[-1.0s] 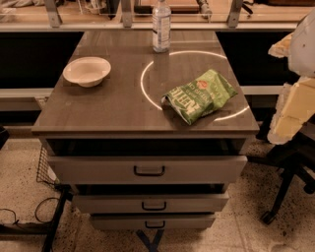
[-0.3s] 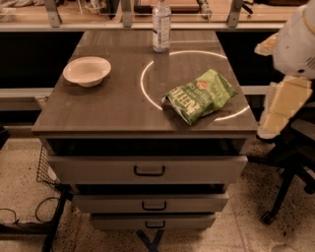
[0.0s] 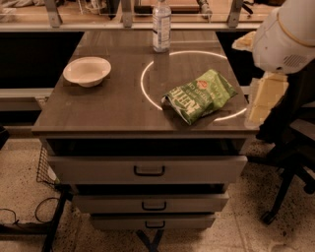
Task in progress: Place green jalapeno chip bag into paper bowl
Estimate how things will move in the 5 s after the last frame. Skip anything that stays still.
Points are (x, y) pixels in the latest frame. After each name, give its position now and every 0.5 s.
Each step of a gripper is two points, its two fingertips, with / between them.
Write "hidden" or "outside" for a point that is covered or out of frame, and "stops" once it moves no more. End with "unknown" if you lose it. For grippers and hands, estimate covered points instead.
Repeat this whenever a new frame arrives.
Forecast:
green jalapeno chip bag: (199, 96) (199, 96) (199, 96) (199, 96) (200, 98) (201, 100) (202, 102) (203, 101) (203, 99) (191, 81) (167, 58)
robot gripper: (233, 46)/(251, 127) (210, 46)/(236, 118) (197, 55)/(227, 118) (185, 63)/(219, 117) (187, 75)/(216, 117) (195, 88)/(215, 117) (201, 99)/(211, 115) (203, 101)/(210, 112) (203, 99)/(209, 110) (191, 80)/(197, 91) (169, 59)/(174, 70)

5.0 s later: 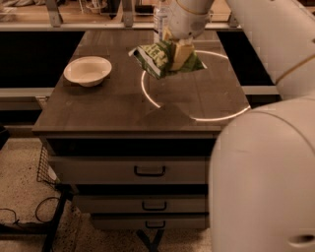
green jalapeno chip bag: (167, 58) (149, 43) (130, 28) (127, 28) (115, 29) (102, 32) (91, 38) (82, 45) (78, 53) (79, 58) (80, 61)
robot gripper: (169, 59)/(174, 70) (150, 45)/(154, 55) (131, 31)/(134, 40) (129, 32)/(131, 42) (118, 32)/(120, 42) (106, 34)/(108, 44) (98, 39)/(98, 49) (91, 45)/(90, 54) (86, 53)/(87, 62) (86, 57)/(87, 67) (86, 58)/(89, 72)

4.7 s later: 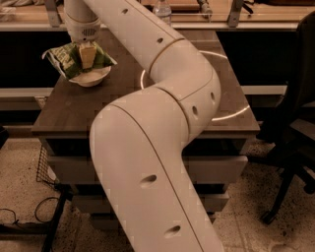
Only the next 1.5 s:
green jalapeno chip bag: (79, 60) (81, 62) (84, 64) (85, 66)
robot gripper: (86, 59)/(87, 68) (86, 58)/(90, 74) (85, 57)/(92, 79) (85, 57)/(94, 83)

